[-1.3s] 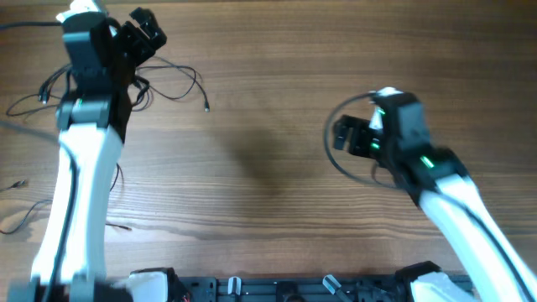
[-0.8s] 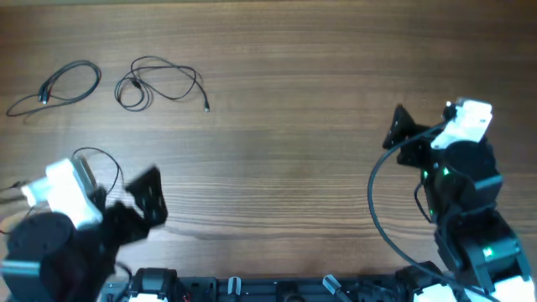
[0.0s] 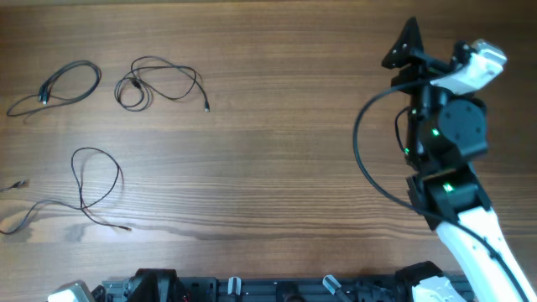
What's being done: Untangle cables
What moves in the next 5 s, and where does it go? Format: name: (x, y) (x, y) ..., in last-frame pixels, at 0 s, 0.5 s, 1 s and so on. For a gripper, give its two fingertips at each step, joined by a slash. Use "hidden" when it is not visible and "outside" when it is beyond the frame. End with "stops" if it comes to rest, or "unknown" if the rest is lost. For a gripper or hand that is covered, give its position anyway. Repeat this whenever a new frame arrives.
robot's left gripper: (105, 284)/(154, 270) outside/(150, 289) (91, 284)/(140, 274) (128, 172)/(164, 159) (137, 164)/(172, 155) (137, 165)/(173, 155) (136, 165)/(172, 155) (140, 160)/(185, 160) stops
robot's right gripper: (412, 20)/(458, 41) (502, 100)/(528, 108) outside outside outside outside outside (499, 201)/(535, 186) (435, 157)/(482, 164) (396, 147)/(436, 152) (387, 152)/(425, 157)

